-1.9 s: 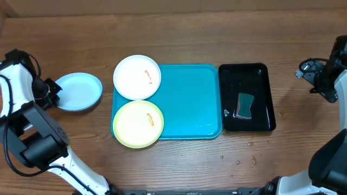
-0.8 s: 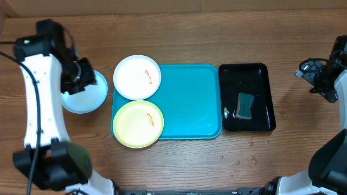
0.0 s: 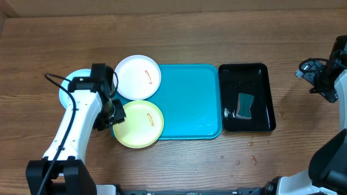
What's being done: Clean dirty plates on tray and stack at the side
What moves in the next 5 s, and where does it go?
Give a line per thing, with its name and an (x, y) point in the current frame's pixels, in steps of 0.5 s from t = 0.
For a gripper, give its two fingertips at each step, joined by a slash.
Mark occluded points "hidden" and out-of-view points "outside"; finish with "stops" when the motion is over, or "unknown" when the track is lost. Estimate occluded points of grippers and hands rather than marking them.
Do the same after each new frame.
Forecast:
yellow plate: (138, 124) (138, 124) (137, 124) (142, 126) (163, 116) (187, 104) (184, 105) (182, 105) (181, 106) (182, 108) (182, 109)
robot's left gripper: (108, 127)/(118, 123) (111, 133)/(119, 129) (111, 134)/(112, 134) (117, 137)/(118, 137) (145, 124)/(145, 124) (163, 109)/(163, 109) (157, 109)/(157, 109) (155, 111)/(159, 110) (155, 113)/(158, 112) (157, 112)/(157, 112) (157, 112)/(158, 112)
robot's right gripper: (300, 76)/(324, 93) (300, 76)/(324, 93) (300, 76)/(324, 93) (300, 76)/(324, 93) (300, 76)/(324, 93) (300, 76)/(324, 93) (300, 76)/(324, 93) (300, 76)/(324, 93) (300, 76)/(324, 93) (295, 77)/(312, 90) (256, 87)/(273, 92)

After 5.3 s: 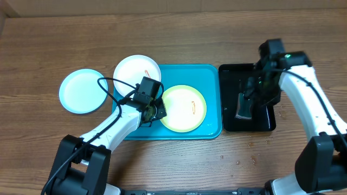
robot's right gripper: (244, 99)/(258, 102) (240, 105)/(252, 107) (241, 107)/(251, 108) (243, 109)/(247, 109) (245, 110)/(247, 111) (245, 110)/(246, 110) (247, 108)/(247, 108) (249, 101)/(249, 101) (249, 103)/(249, 103) stops

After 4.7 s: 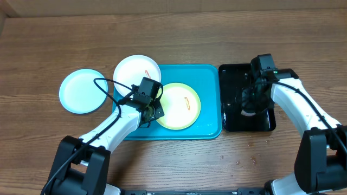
green sponge: (249, 103) (251, 103) (237, 95) (222, 87) (197, 97) (191, 102) (191, 103) (199, 100) (215, 92) (248, 92) (250, 101)
robot's right gripper: (248, 105)/(249, 105) (250, 106)/(250, 106) (252, 101)/(252, 101) (230, 86)/(230, 86) (193, 99)/(193, 99) (197, 102)/(197, 102) (196, 104)/(196, 104) (181, 112)/(181, 112) (198, 96)/(198, 96) (248, 95)/(248, 95) (241, 101)/(258, 101)

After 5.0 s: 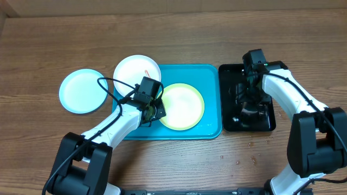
yellow plate: (181, 107) (181, 107) (181, 107) (185, 86) (199, 80) (215, 82) (229, 83) (237, 78) (253, 72) (249, 70) (245, 68)
robot's left gripper: (156, 113)/(157, 112) (154, 115)/(158, 114) (157, 115)/(158, 115) (158, 87)/(158, 87) (174, 81)/(174, 81) (190, 83)/(190, 83) (201, 78)/(201, 78) (209, 69)/(209, 69) (228, 64)/(228, 64) (227, 61)/(227, 61) (226, 62)/(226, 62)
robot's right gripper: (241, 101)/(258, 101) (263, 78)/(285, 82) (277, 78)/(304, 87) stops

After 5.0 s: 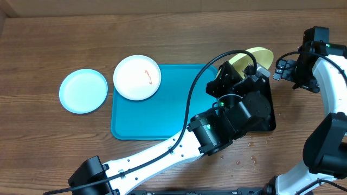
yellow plate: (245, 68) (240, 75) (219, 77) (154, 70) (93, 70) (80, 81) (76, 86) (79, 89) (83, 90) stops
robot's left gripper: (226, 62)/(226, 62) (223, 65)/(223, 66) (201, 77)/(201, 77) (129, 69)/(129, 69) (53, 93)/(53, 93) (54, 103)/(54, 103) (61, 105)/(61, 105) (62, 103)/(62, 103) (70, 99)/(76, 91) (100, 73)/(108, 69) (107, 79)/(115, 75)

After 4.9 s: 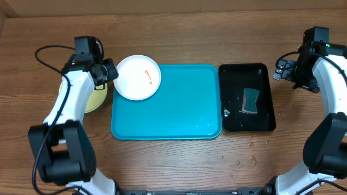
white plate: (137, 77) (137, 77) (138, 75) (152, 86) (166, 97) (168, 100) stops
robot's left gripper: (106, 76)/(114, 72) (110, 82)/(116, 79) (115, 82)/(115, 82) (129, 89)/(129, 89) (144, 102)/(144, 102) (145, 103)/(145, 103) (147, 103)/(147, 103) stops
robot's right gripper: (277, 78)/(304, 87) (277, 78)/(304, 87) (277, 78)/(304, 87) (277, 78)/(304, 87) (277, 78)/(304, 87) (267, 67)/(290, 77) (254, 92)/(267, 98) (243, 99)/(259, 101) (249, 102)/(252, 102) (252, 96)/(252, 96) (253, 98)/(253, 98)

